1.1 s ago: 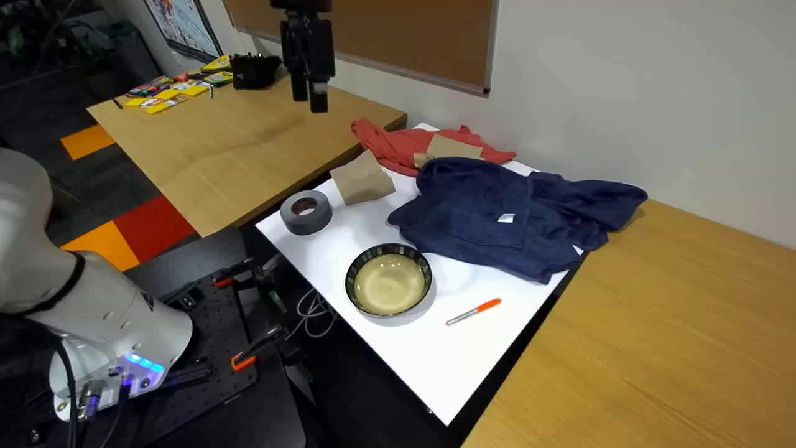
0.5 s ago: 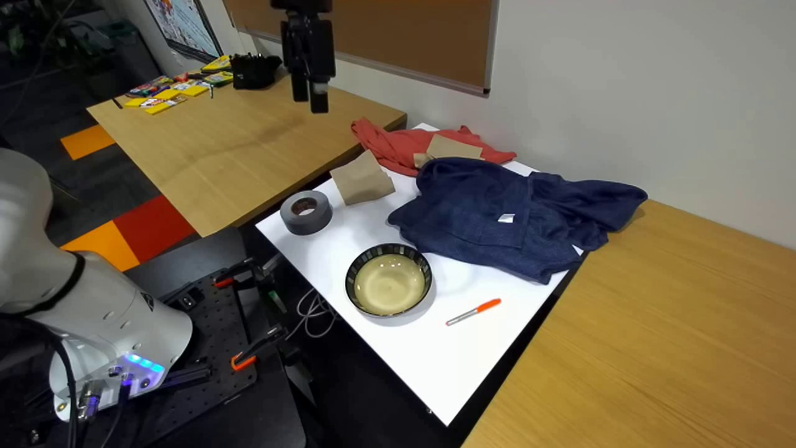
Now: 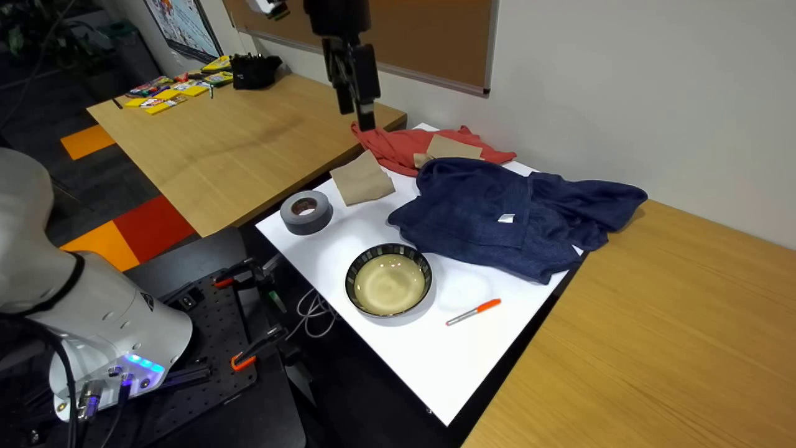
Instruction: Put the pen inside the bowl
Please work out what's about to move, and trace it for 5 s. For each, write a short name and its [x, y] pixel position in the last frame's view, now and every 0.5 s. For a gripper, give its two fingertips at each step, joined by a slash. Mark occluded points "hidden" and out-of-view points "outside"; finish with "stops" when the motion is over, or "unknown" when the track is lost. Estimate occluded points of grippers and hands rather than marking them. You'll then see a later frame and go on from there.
gripper: [368, 127]/[348, 113] [425, 180]/[406, 155] [442, 231]/[427, 200] [442, 250]/[428, 219] [450, 256]/[435, 224] [469, 287]/[456, 254] [479, 308]/[466, 275] [485, 316]/[470, 284] [487, 325]/[471, 293] [488, 328]/[472, 296] [485, 324]/[476, 306]

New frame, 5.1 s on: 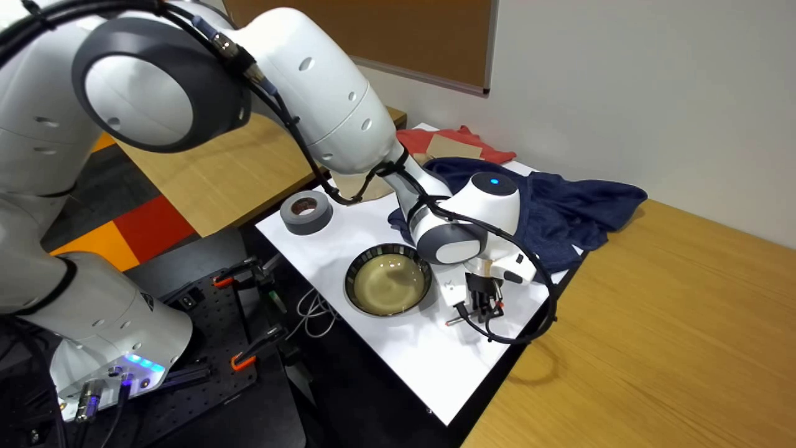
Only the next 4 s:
gray pen with orange cap: [475, 314] [477, 314] [461, 296] [442, 277] [422, 261] [395, 263] [386, 269] [388, 279] [392, 289]
gripper: [484, 322]/[478, 309] [483, 317]/[481, 312] [501, 290]/[498, 285] [475, 268]/[472, 263] [429, 263]/[426, 259] [398, 262]/[395, 258] [392, 270]/[390, 265] [394, 278]/[392, 273] [401, 286]/[390, 266]

